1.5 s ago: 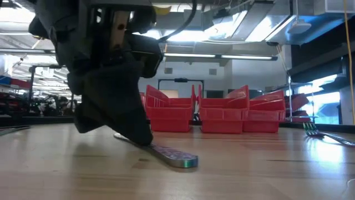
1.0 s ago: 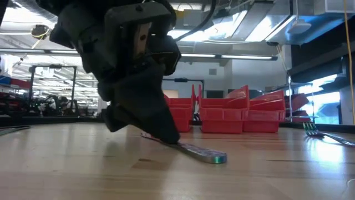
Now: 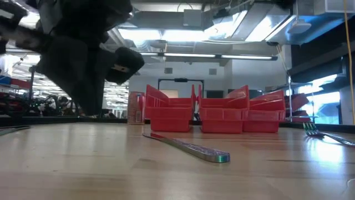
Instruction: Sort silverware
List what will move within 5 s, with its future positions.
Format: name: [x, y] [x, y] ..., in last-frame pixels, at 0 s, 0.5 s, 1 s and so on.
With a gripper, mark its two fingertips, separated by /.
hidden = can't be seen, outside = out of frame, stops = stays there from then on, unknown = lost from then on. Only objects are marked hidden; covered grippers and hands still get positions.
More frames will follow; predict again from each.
iridescent table knife: [187, 148] [187, 148] [187, 148] [187, 148] [185, 147] [164, 148] [160, 149] [157, 149] [152, 149] [149, 148] [149, 147]
robot's left gripper: [98, 114]/[98, 114] [132, 110]/[132, 110] [162, 114]/[162, 114] [161, 129]/[161, 129] [153, 134]/[153, 134] [133, 140]/[133, 140] [136, 131]/[136, 131] [137, 130]/[137, 130] [137, 131]/[137, 131] stops
robot's right gripper: outside outside outside outside outside outside [134, 79]/[139, 86] [155, 137]/[159, 138] [161, 142]/[166, 144] [133, 96]/[138, 100] [87, 121]/[93, 124]

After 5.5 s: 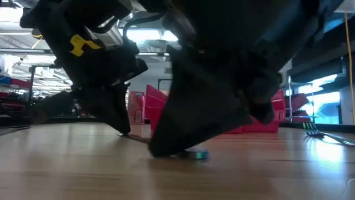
iridescent table knife: [165, 146] [173, 142] [169, 144] [168, 146] stops
robot's left gripper: [126, 135]/[126, 135] [109, 138]/[109, 138] [100, 141]/[100, 141] [91, 145]/[91, 145] [87, 148]/[87, 148] [89, 147]/[89, 147] stops
robot's right gripper: [155, 158]/[159, 159] [218, 135]/[220, 135] [229, 93]/[232, 94] outside/[276, 34] [255, 19]/[272, 69] [202, 126]/[227, 129] [184, 155]/[210, 145] [182, 159]/[211, 152] [175, 155]/[206, 149] [174, 161]/[204, 152] [178, 165]/[202, 157]

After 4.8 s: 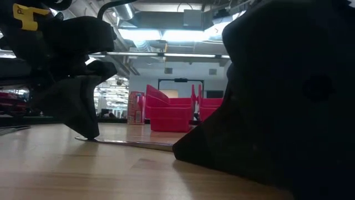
iridescent table knife: [168, 147] [168, 147] [168, 147] [169, 147] [170, 147] [171, 146] [166, 146] [167, 130] [181, 93] [195, 56] [222, 26]
robot's left gripper: [91, 146]/[91, 146] [91, 146]/[91, 146] [91, 146]/[91, 146] [93, 145]/[93, 145] [99, 141]/[99, 141] [129, 97]/[129, 97] [147, 4]/[147, 4] outside outside outside outside
robot's right gripper: [175, 163]/[204, 153] [182, 165]/[200, 159] [188, 172]/[201, 166] [197, 175]/[203, 173] [193, 170]/[198, 168] [188, 161]/[194, 160] [186, 150]/[192, 150] [173, 129]/[180, 129] [170, 85]/[177, 87] [207, 47]/[213, 50] [254, 3]/[258, 6]

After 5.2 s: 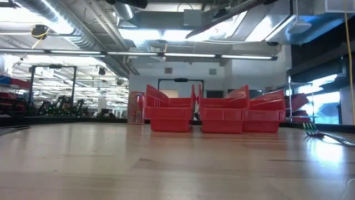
iridescent table knife: [233, 13] [236, 20] [238, 29] [262, 55] [267, 80] [263, 89] hidden hidden hidden hidden hidden
robot's left gripper: [146, 5]/[146, 5] [124, 50]/[124, 50] [105, 53]/[105, 53] [113, 76]/[113, 76] [121, 81]/[121, 81] [123, 82]/[123, 82] [122, 83]/[122, 83] [120, 85]/[120, 85] [100, 82]/[100, 82] [87, 85]/[87, 85] [53, 101]/[53, 101]
robot's right gripper: outside/[261, 1] [246, 11]/[250, 13] [235, 20]/[239, 21] [268, 50]/[272, 51] [269, 81]/[272, 82] [257, 91]/[261, 91] [253, 92]/[262, 93] [241, 71]/[249, 71] [190, 15]/[195, 22] [183, 3]/[188, 12] outside/[152, 9]

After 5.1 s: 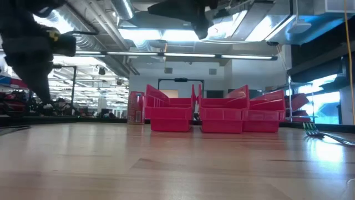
iridescent table knife: [6, 132] [6, 132] [8, 134] [11, 136] [23, 143] [29, 146] [29, 146] [35, 146] [45, 146] stops
robot's left gripper: [50, 103]/[50, 103] [31, 114]/[31, 114] [23, 127]/[23, 127] [32, 136]/[32, 136] [69, 110]/[69, 110] [3, 104]/[3, 104] outside outside [14, 142]/[14, 142] [64, 136]/[64, 136] [39, 144]/[39, 144]
robot's right gripper: outside/[148, 6] outside outside outside outside outside outside outside outside outside outside

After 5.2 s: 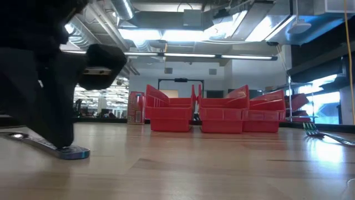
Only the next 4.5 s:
robot's left gripper: [67, 144]/[67, 144] [75, 142]/[75, 142] [59, 136]/[59, 136] [32, 164]/[32, 164] [98, 150]/[98, 150] [100, 107]/[100, 107] [69, 104]/[69, 104] outside outside outside
robot's right gripper: outside outside outside outside outside outside outside outside [104, 29]/[115, 49] [67, 73]/[84, 86]

